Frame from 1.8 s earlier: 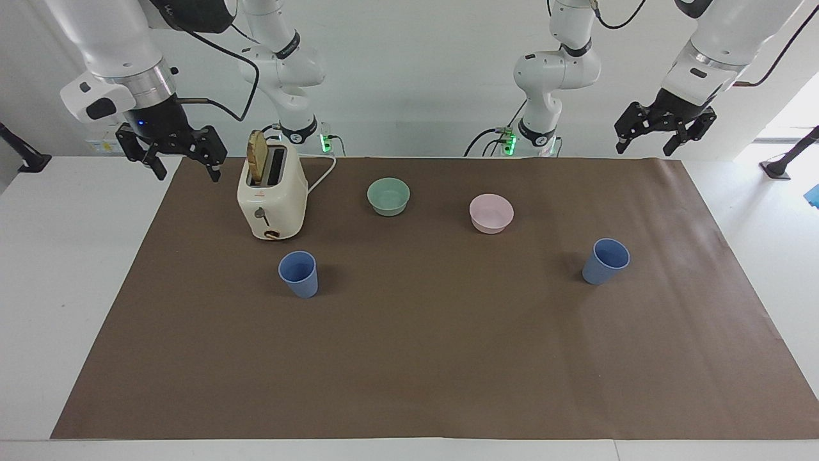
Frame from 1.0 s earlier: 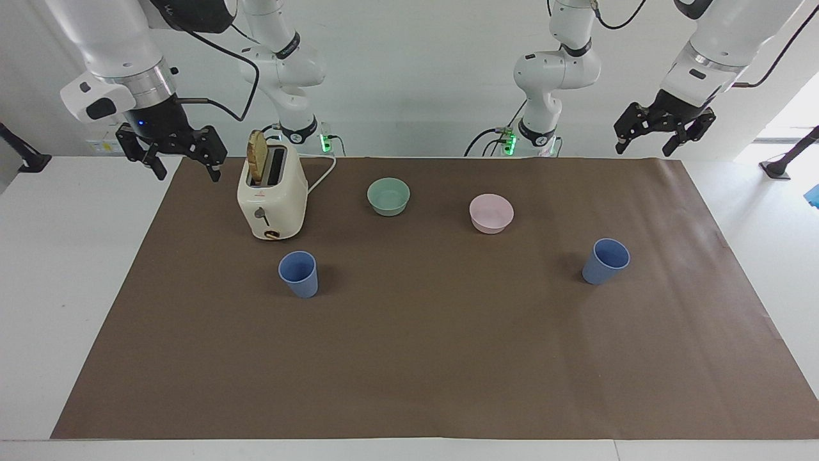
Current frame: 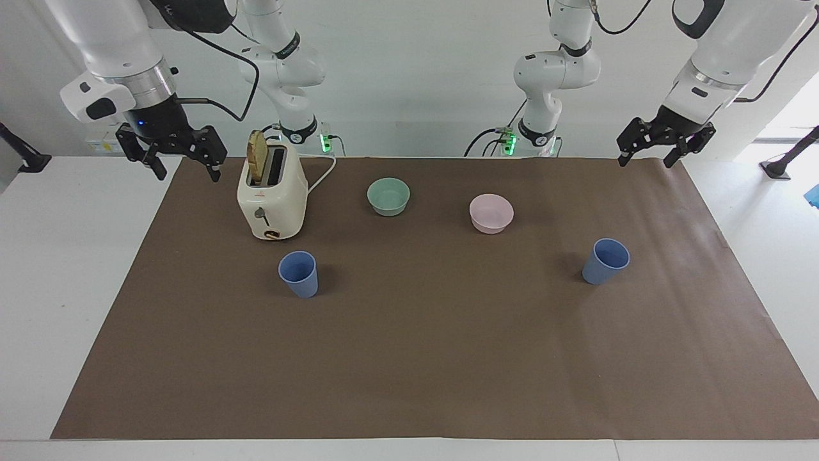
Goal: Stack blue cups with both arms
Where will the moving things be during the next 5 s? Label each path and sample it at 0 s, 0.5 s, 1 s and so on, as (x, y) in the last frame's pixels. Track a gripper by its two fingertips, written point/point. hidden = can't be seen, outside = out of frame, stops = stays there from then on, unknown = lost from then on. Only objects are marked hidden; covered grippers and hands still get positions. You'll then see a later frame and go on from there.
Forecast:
blue cup: (605, 261) (605, 261) (605, 261) (605, 261) (606, 263) (605, 260) (543, 255) (472, 269) (445, 272) stops
robot's left gripper: (625, 163)/(667, 163) (638, 208)/(677, 205) (622, 243)/(654, 236) (610, 256)/(639, 248) (618, 259)/(626, 256) (629, 255)/(630, 255) (556, 248)/(557, 248) (477, 262)/(478, 261) (458, 266)/(459, 265) (454, 266)/(455, 265) (451, 270)/(462, 264)

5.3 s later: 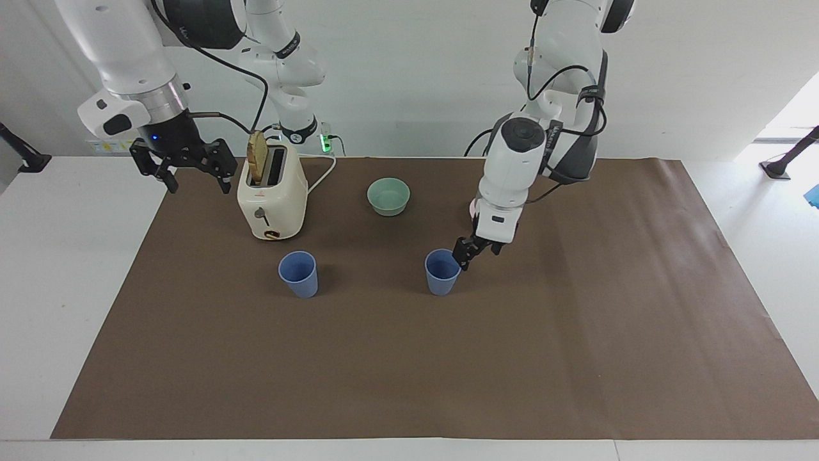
blue cup: (298, 274) (298, 274) (298, 274) (298, 274) (298, 275) (297, 277) (322, 246) (384, 233) (432, 236) (443, 243) (444, 247)
robot's left gripper: (466, 269)/(494, 255) (544, 238)/(581, 230) (587, 202)/(630, 205) (607, 175)/(653, 178) (623, 156)/(670, 159) (625, 148)/(672, 151) (625, 142)/(672, 145) stops
robot's right gripper: (177, 190)/(226, 191) (213, 225)/(257, 224) (247, 262)/(287, 259) (256, 278)/(294, 275) (271, 283)/(290, 281) (281, 280)/(283, 280) (302, 246)/(304, 246) (363, 234)/(365, 234) (413, 239)/(415, 238) (425, 248)/(426, 247) (426, 252)/(428, 251)

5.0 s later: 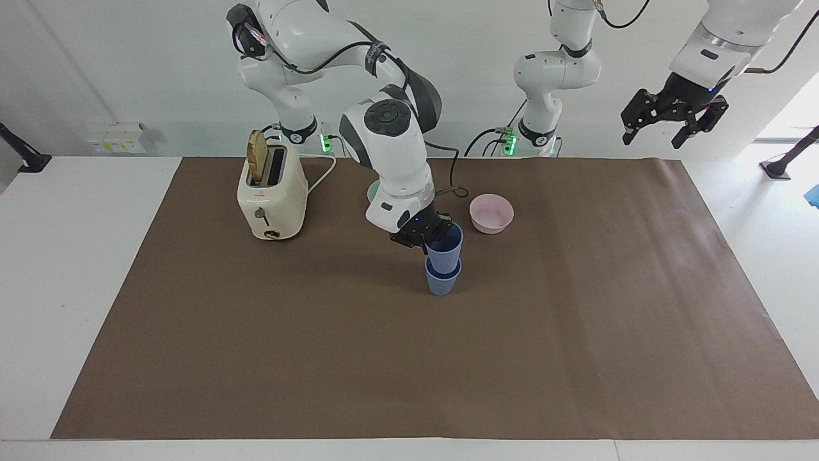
blue cup: (444, 247) (443, 249) (443, 252) (443, 258) (443, 266) stops
robot's right gripper: (426, 252)/(428, 251) (426, 252)/(427, 252) (425, 254)/(427, 254) (426, 262)/(427, 262) (419, 264)/(432, 261) (412, 265)/(435, 260) (350, 249)/(393, 244) (277, 233)/(323, 231) (217, 200)/(266, 200) (189, 194)/(241, 197) (201, 196)/(251, 196)

